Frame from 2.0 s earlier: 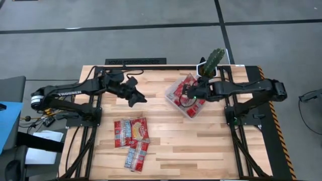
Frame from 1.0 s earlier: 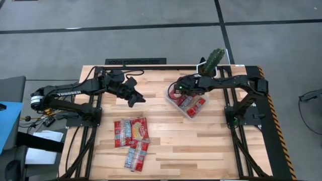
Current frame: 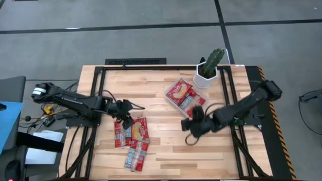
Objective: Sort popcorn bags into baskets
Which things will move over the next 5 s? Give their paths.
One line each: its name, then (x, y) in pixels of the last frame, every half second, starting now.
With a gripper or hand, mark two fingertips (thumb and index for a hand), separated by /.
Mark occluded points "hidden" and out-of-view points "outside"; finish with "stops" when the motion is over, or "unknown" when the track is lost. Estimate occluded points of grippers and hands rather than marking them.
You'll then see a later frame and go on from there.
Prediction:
red popcorn bag, picture side up: (139, 130) (144, 134) (153, 142) (158, 146) (158, 146) (158, 146) (158, 146) (158, 145) (163, 139) (171, 116) (185, 105)
red and blue popcorn bag: (136, 155) (137, 156) (138, 160) stops
robot's left gripper: (132, 115)/(135, 120) (134, 123)/(134, 124) (150, 132)/(150, 132) (153, 133)/(154, 134) (153, 133)/(154, 133) (154, 132)/(154, 133) (154, 132)/(154, 132) (154, 132)/(154, 132) (155, 129)/(156, 129) (153, 114)/(153, 114) (148, 108)/(148, 108)
robot's right gripper: (182, 121)/(188, 120) (177, 136)/(184, 136) (165, 136)/(171, 134) (165, 141)/(170, 140) (168, 140)/(173, 140) (167, 136)/(173, 136) (166, 137)/(172, 137) (165, 137)/(168, 137) (170, 132)/(170, 132) (177, 109)/(178, 109) (200, 93)/(201, 93)

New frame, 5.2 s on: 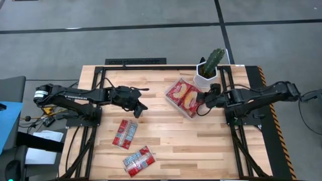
red and blue popcorn bag: (125, 134) (125, 134) (125, 134) (125, 134) (133, 135) (152, 139) (157, 137) (160, 135) (159, 132) (158, 129) (163, 118)
robot's left gripper: (148, 107)/(148, 107) (147, 107)/(147, 107) (133, 115)/(134, 115) (123, 129)/(123, 129) (129, 133)/(129, 133) (148, 135)/(148, 135) (157, 132)/(157, 132) (158, 132)/(158, 132) (158, 134)/(158, 134) (157, 135)/(157, 135) (150, 123)/(150, 123)
robot's right gripper: (200, 94)/(200, 94) (199, 99)/(202, 100) (201, 95)/(207, 96) (202, 98)/(208, 98) (192, 114)/(197, 112) (181, 130)/(186, 129) (172, 136)/(177, 136) (163, 134)/(168, 134) (165, 133)/(167, 133) (165, 129)/(165, 129) (164, 115)/(164, 115)

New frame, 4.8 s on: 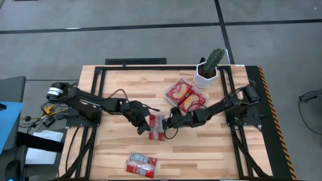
red and blue popcorn bag: (157, 127) (172, 105) (184, 89) (181, 90) stops
red and blue popcorn bag: (141, 165) (141, 165) (141, 165) (141, 165) (142, 164) (147, 161) (152, 159) (157, 155) (163, 149) stops
robot's left gripper: (152, 130)/(152, 130) (146, 117)/(146, 117) (146, 116)/(146, 116) (145, 114)/(145, 114) (130, 135)/(130, 137) (126, 153)/(126, 153) (132, 170)/(132, 170) (148, 155)/(148, 155) (153, 151)/(153, 151) stops
robot's right gripper: (163, 123)/(163, 123) (173, 100)/(173, 100) (188, 88)/(188, 88) (185, 90)/(187, 90) (183, 98)/(189, 98) (180, 122)/(185, 121) (182, 133)/(185, 131) (182, 136)/(186, 132) (179, 139)/(184, 137) (176, 147)/(181, 145) (170, 150)/(173, 149)

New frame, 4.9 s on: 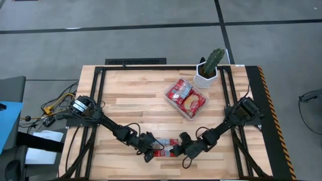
red and blue popcorn bag: (164, 148) (164, 146) (172, 117) (190, 105) (194, 103) stops
robot's left gripper: (154, 150)/(154, 150) (154, 154)/(154, 154) (148, 147)/(148, 147) (144, 137)/(144, 137) (144, 137)/(144, 137) (145, 133)/(145, 134) (145, 128)/(146, 130) (128, 118)/(127, 120) (121, 117)/(120, 118) (121, 116)/(120, 117) (123, 116)/(123, 117)
robot's right gripper: (170, 151)/(174, 150) (170, 147)/(171, 147) (179, 120)/(179, 119) (202, 101)/(202, 101) (203, 103)/(204, 103) (201, 98)/(204, 94) (200, 90)/(203, 85) (224, 92)/(220, 84) (211, 105)/(207, 99) (200, 112)/(200, 106) (200, 112)/(199, 106)

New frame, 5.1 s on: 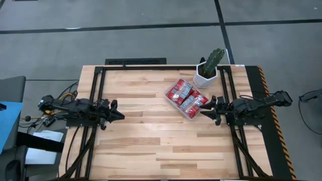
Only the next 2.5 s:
human hand: outside outside (1, 174)/(9, 165) (6, 163)/(18, 161) stops

